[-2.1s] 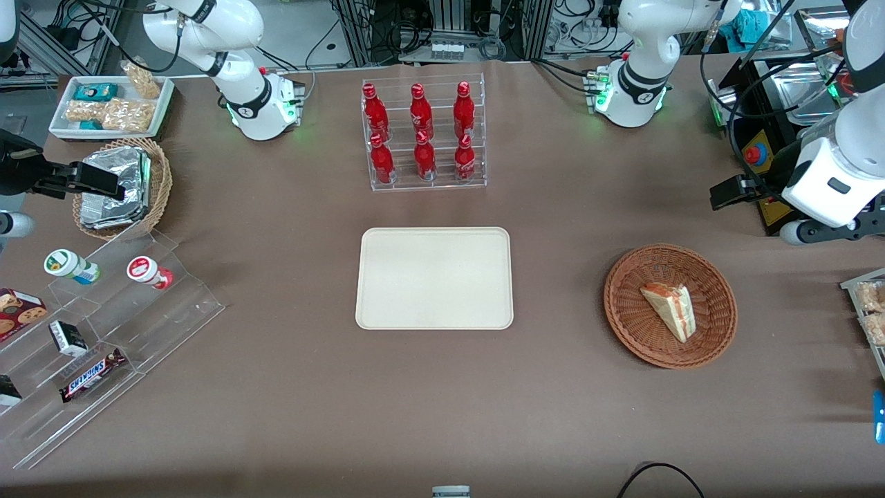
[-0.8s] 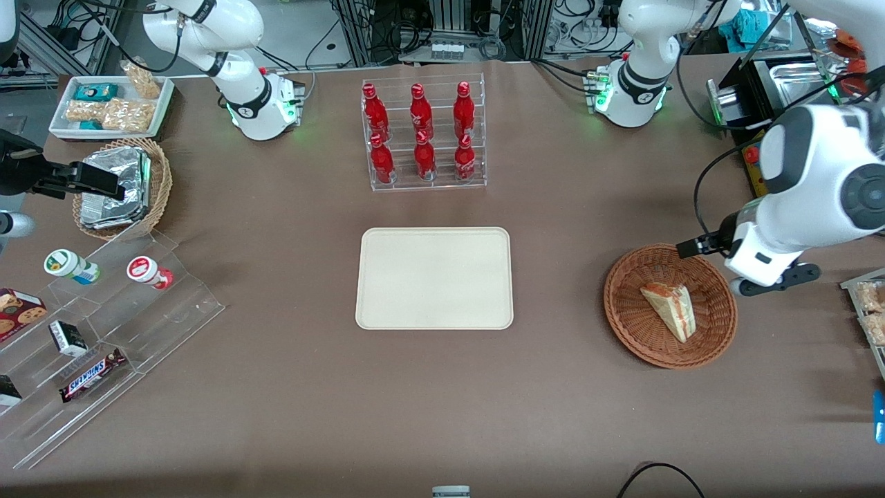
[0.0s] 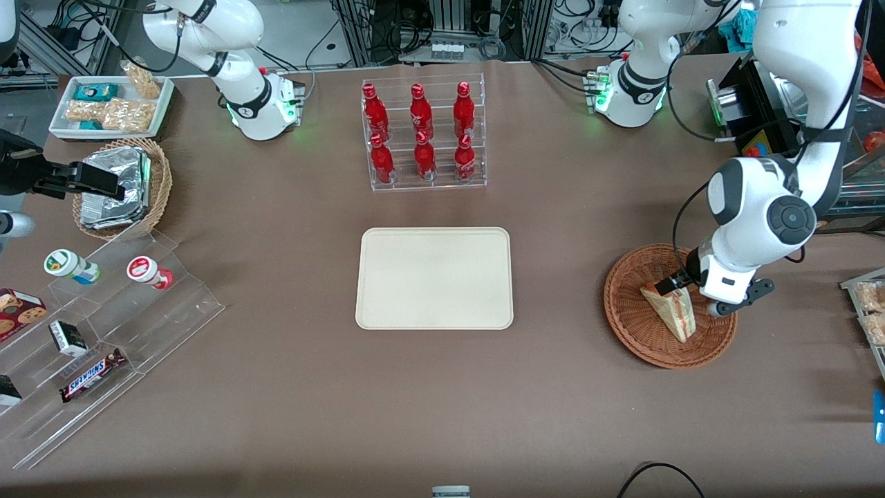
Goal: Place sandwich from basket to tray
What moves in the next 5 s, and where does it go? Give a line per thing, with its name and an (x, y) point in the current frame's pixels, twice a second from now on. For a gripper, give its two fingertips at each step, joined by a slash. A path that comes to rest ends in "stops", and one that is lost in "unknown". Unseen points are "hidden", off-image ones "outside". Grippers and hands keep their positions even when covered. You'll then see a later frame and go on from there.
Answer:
triangular sandwich: (671, 308) (672, 310) (673, 310) (673, 310) (673, 310) (647, 305) (558, 279) (471, 264) (439, 261) stops
gripper: (660, 290)/(692, 273) (658, 300)/(686, 279) (663, 304)/(687, 281) (663, 309)/(686, 285) (667, 309)/(681, 294) (657, 298)/(663, 293) (553, 263)/(559, 261) (462, 245)/(469, 244) (429, 245)/(444, 244) (416, 251)/(452, 248) (432, 259)/(471, 253)

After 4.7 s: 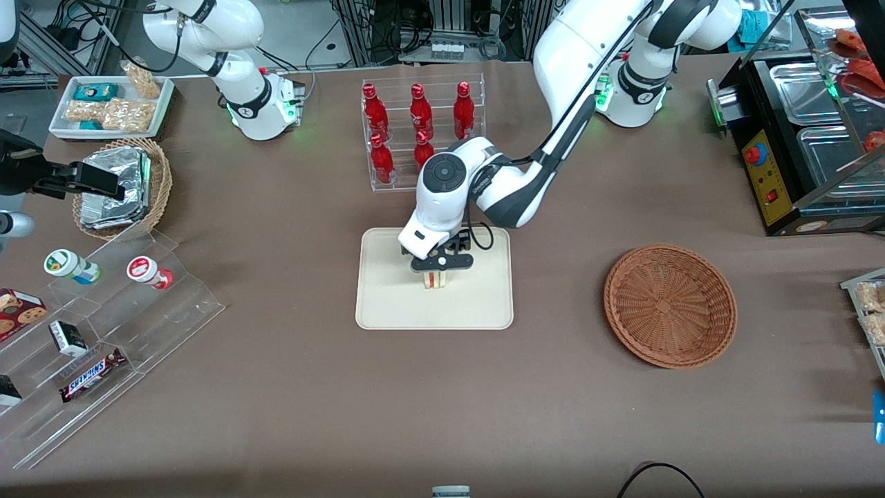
gripper: (416, 257)/(453, 254) (454, 259)/(495, 251) (555, 226)/(604, 220) (683, 164)/(739, 163) (731, 131)/(792, 130) (709, 127)/(770, 126) (701, 136)/(761, 135) (692, 164)/(750, 163) (693, 168)/(750, 167) (691, 173)/(747, 172) (689, 176)/(745, 175)

